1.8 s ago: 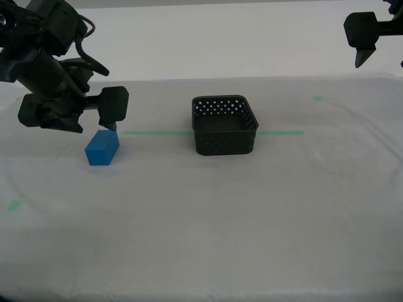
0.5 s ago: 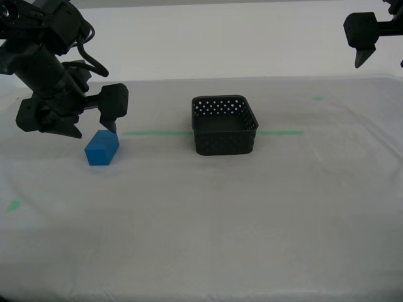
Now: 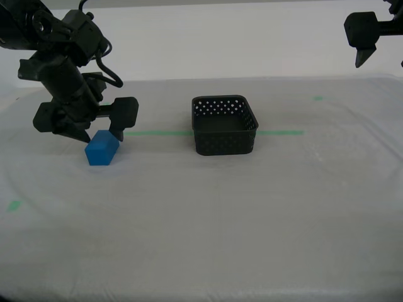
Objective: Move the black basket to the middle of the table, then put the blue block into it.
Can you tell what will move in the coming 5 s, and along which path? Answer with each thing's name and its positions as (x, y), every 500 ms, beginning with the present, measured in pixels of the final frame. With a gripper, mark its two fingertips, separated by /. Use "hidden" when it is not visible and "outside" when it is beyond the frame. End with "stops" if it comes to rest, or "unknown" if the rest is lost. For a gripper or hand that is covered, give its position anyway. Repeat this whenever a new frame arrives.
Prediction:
blue block: (102, 148) (102, 148) (102, 148) (102, 148) (102, 148) (105, 147) (106, 133) (117, 113) (150, 94) (187, 95) (215, 103)
robot's left gripper: (90, 143)/(121, 142) (93, 146)/(123, 147) (90, 148)/(120, 149) (92, 151)/(115, 151) (94, 152)/(111, 151) (97, 152)/(114, 150) (99, 150)/(116, 147) (111, 115)/(128, 113) (144, 97)/(161, 95) (176, 103)/(192, 101) (210, 106)/(225, 105)

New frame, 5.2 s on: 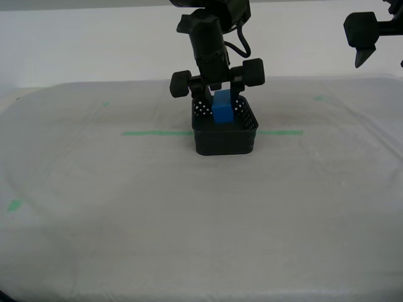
blue block: (222, 106) (223, 106) (230, 123) stops
robot's left gripper: (215, 110)/(230, 109) (215, 110)/(230, 108) (206, 110)/(239, 107) (206, 102)/(241, 99) (197, 86)/(233, 85) (173, 52)/(211, 54) (138, 46)/(177, 45) (94, 54)/(134, 53) (91, 58)/(130, 55) stops

